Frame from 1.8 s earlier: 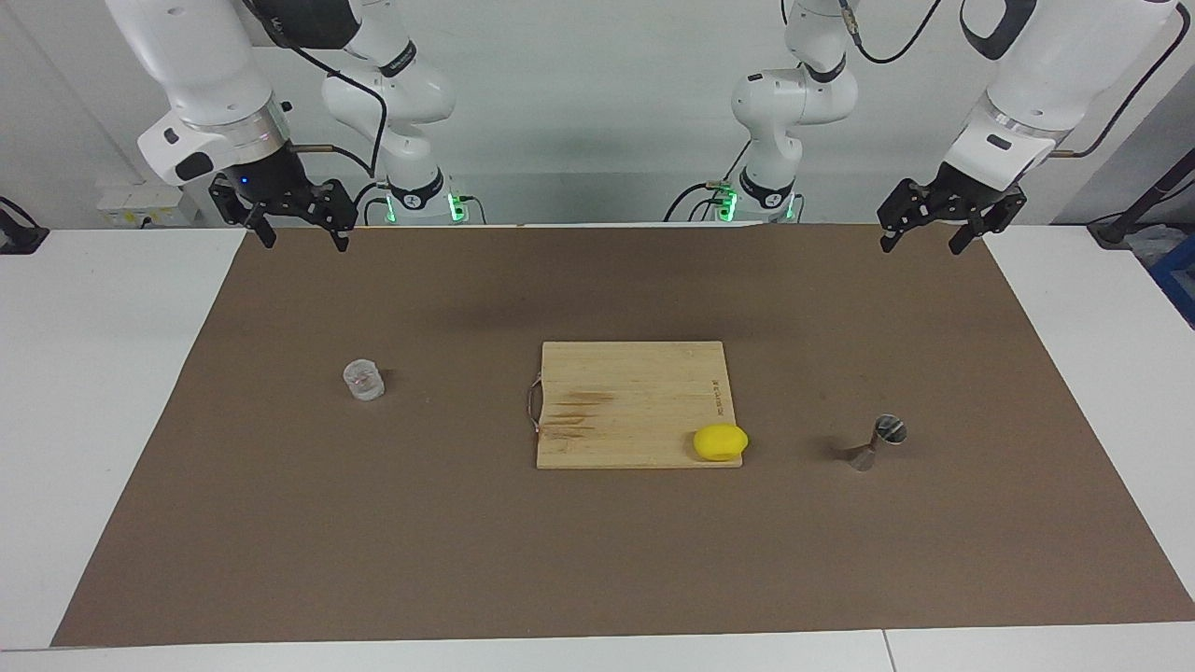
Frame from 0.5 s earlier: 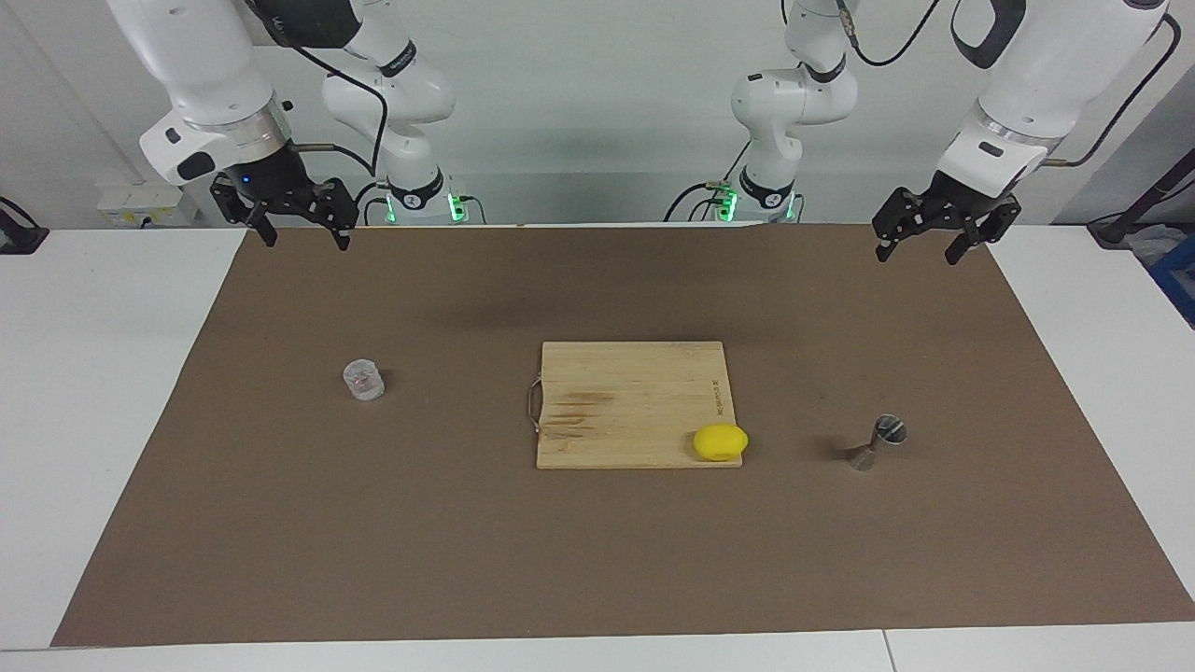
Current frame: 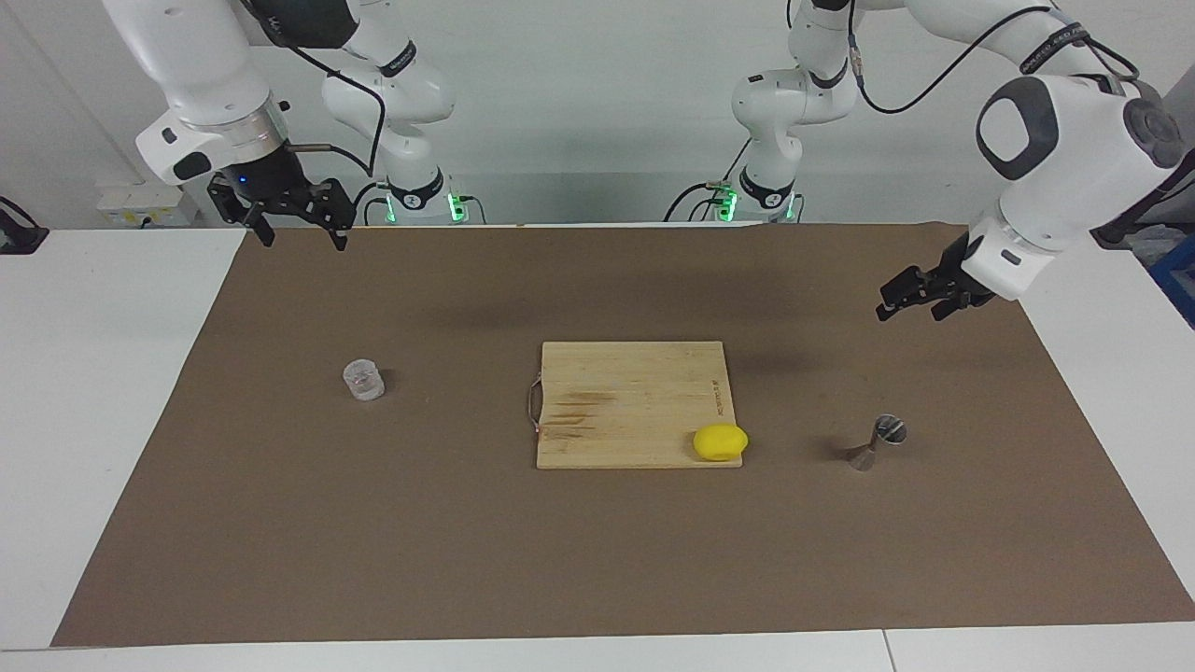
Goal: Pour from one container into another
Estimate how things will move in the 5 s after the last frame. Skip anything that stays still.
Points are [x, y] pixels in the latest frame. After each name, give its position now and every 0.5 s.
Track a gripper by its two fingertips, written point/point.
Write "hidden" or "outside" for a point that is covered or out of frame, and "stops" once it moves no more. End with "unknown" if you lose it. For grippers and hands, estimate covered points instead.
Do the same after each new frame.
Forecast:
robot's left gripper: [884, 313]/[935, 313] [926, 349]/[951, 338] [938, 376]/[930, 345] [943, 412]/[903, 371] [950, 431]/[901, 392] [950, 448]/[896, 411] [933, 454]/[879, 416] [924, 454]/[875, 419] [917, 453]/[872, 422] [914, 452]/[874, 423] [905, 449]/[878, 430]

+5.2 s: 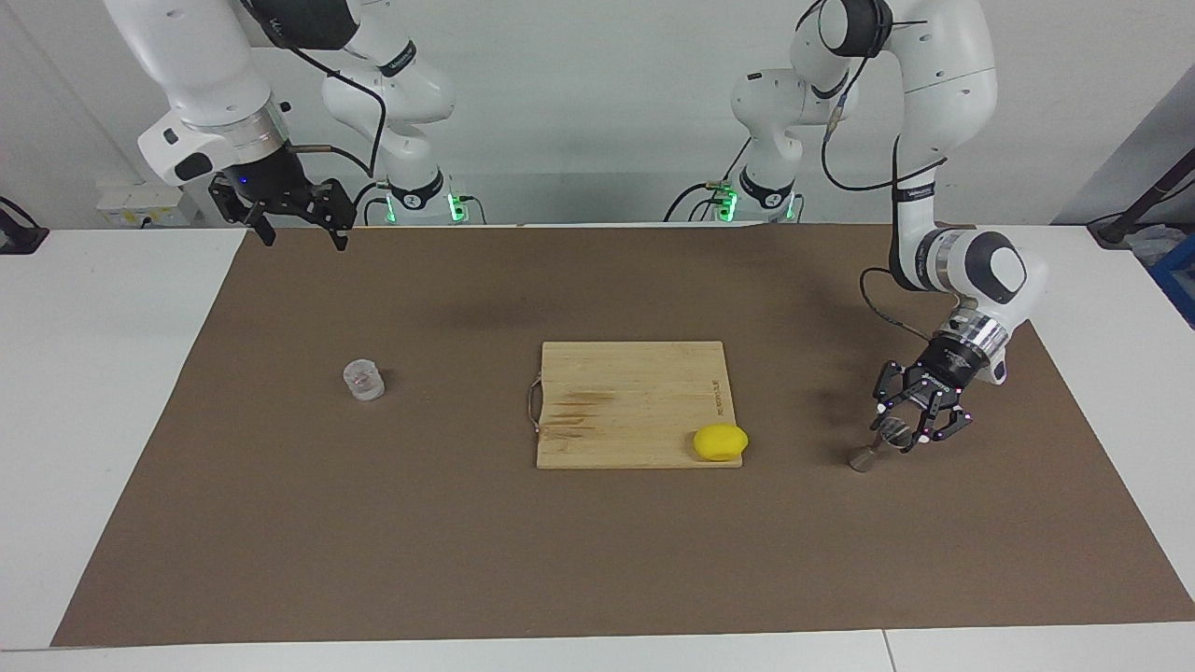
metal jigger: [878, 444] [859, 443] [713, 414] [621, 398] [584, 395] stops
robot's left gripper: [906, 449]/[878, 430] [881, 446]/[854, 422] [732, 418]/[716, 389] [624, 401]/[612, 373] [592, 401]/[579, 375] [592, 410]/[579, 384] [593, 412]/[579, 387] [596, 415]/[580, 385] [615, 413]/[588, 363] [665, 395]/[639, 348] [781, 401]/[761, 364]
robot's right gripper: [273, 240]/[340, 244] [281, 254]/[342, 266] [281, 278]/[325, 307] [295, 313]/[312, 355] [316, 343]/[317, 389] [328, 353]/[322, 399] [335, 364]/[330, 408] [352, 362]/[348, 404] [365, 363]/[359, 404] [370, 363]/[366, 403] [374, 373]/[371, 396]

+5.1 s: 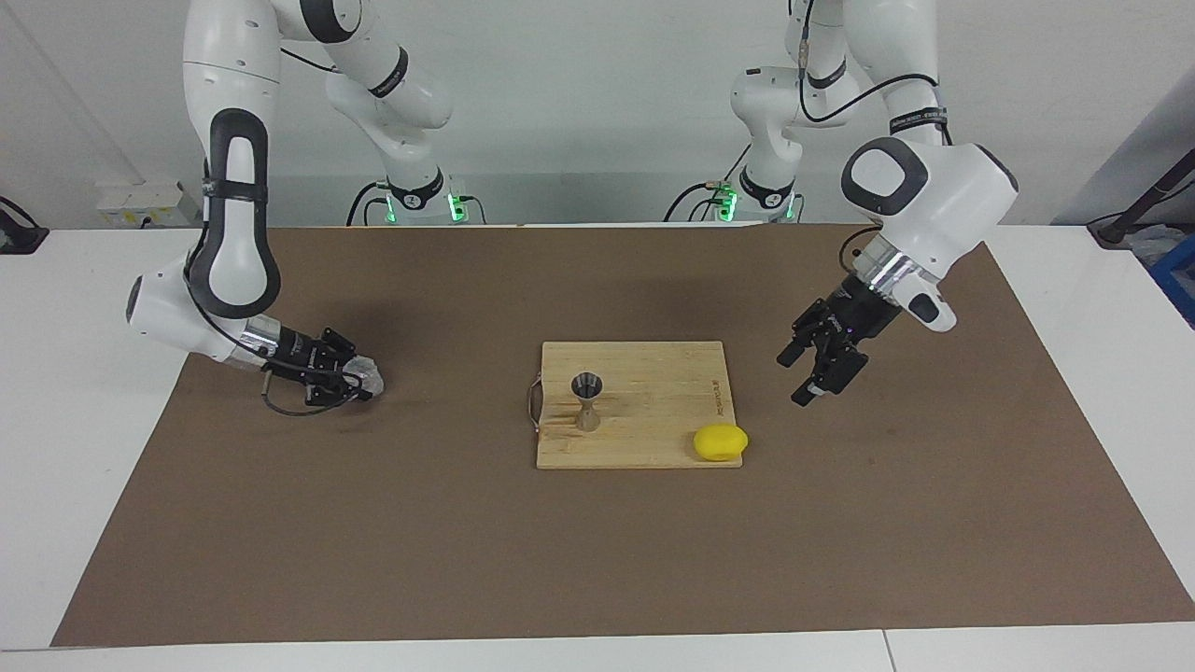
small clear glass: [364, 377] [382, 379] [437, 391] [501, 394] [533, 390] [542, 386] [549, 383] stops
robot's left gripper: [800, 400]/[784, 364] [916, 387]/[913, 354] [891, 324]/[933, 307] [896, 272]/[955, 267] stops
robot's right gripper: [373, 373]/[370, 396] [386, 373]/[382, 397] [441, 388]/[434, 413] [515, 390]/[505, 417] [543, 389]/[535, 415] [548, 383]/[544, 408] [546, 385]/[546, 409] [551, 385]/[554, 408] stops

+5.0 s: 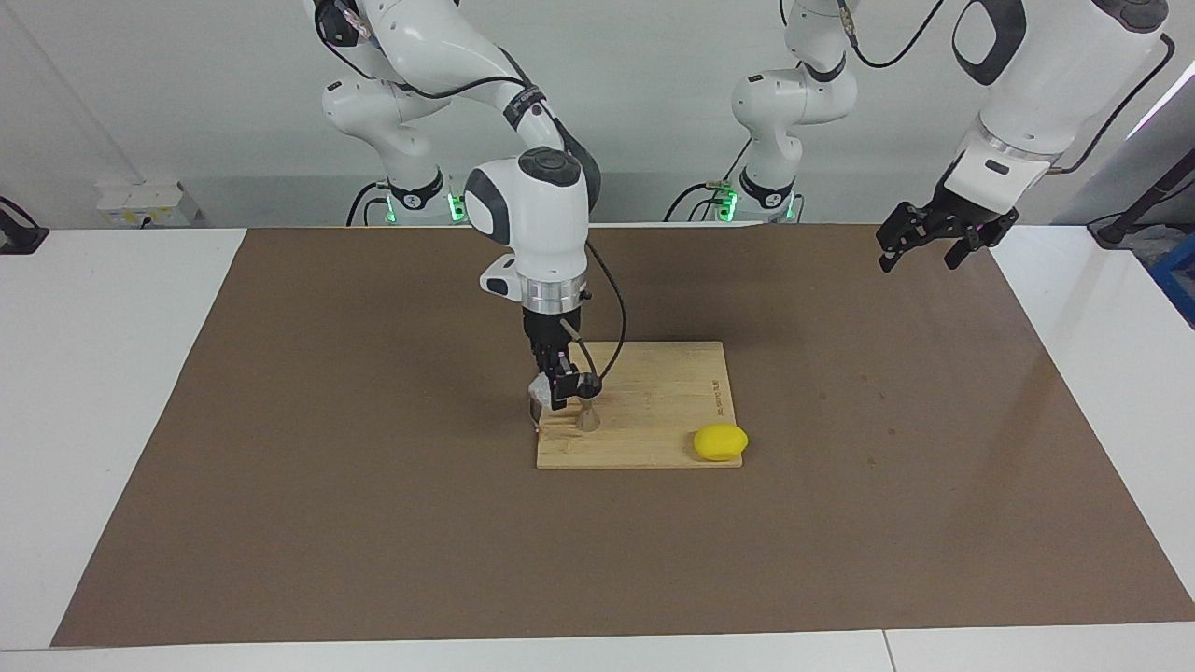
small clear glass: [553, 386] [553, 385] [554, 384] [553, 382] [553, 381] [554, 381] [556, 381] [550, 383] [539, 387] [517, 391] [481, 394]
robot's right gripper: [547, 385]/[557, 406] [548, 385]/[561, 405] [548, 385]/[563, 404] [544, 385]/[561, 403] [546, 384]/[563, 402] [546, 384]/[563, 402] [554, 380]/[569, 398] [549, 382]/[561, 402] [538, 387]/[542, 411] [512, 393]/[509, 419] [477, 390]/[472, 416]

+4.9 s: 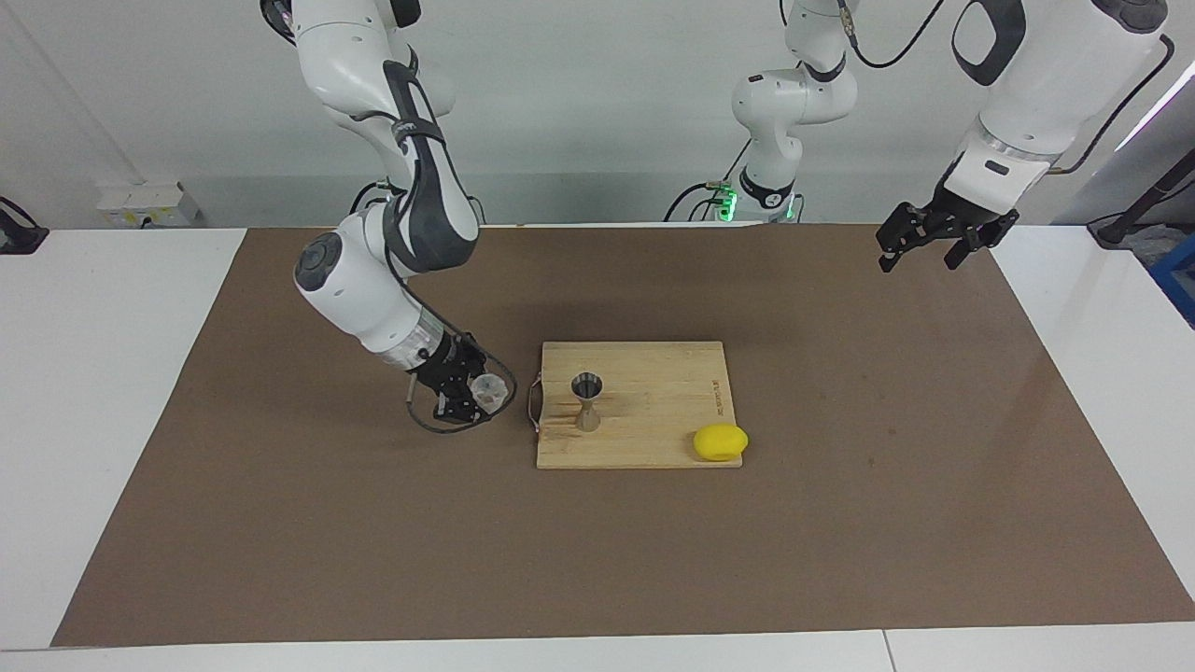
small clear glass: [487, 394] [456, 394] [423, 390] [393, 383] [374, 378] [366, 376] stops
robot's right gripper: [486, 391]/[481, 417] [463, 387]/[457, 412] [429, 387]/[423, 412] [403, 379]/[399, 403] [382, 374]/[378, 396] [374, 369]/[368, 397] [349, 355]/[340, 396] [313, 339]/[320, 373] [322, 326]/[355, 349] [332, 312]/[382, 325] [284, 258]/[343, 271]

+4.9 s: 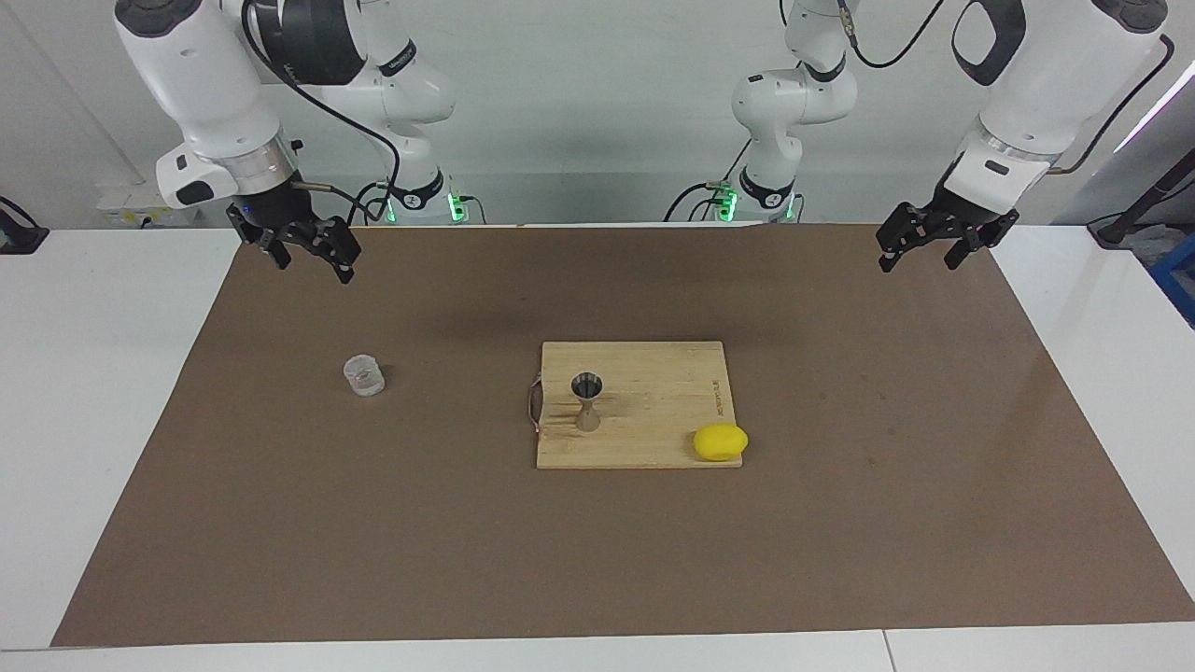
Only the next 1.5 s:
robot's right gripper: [289, 267]/[347, 280] [279, 251]/[342, 258] stops

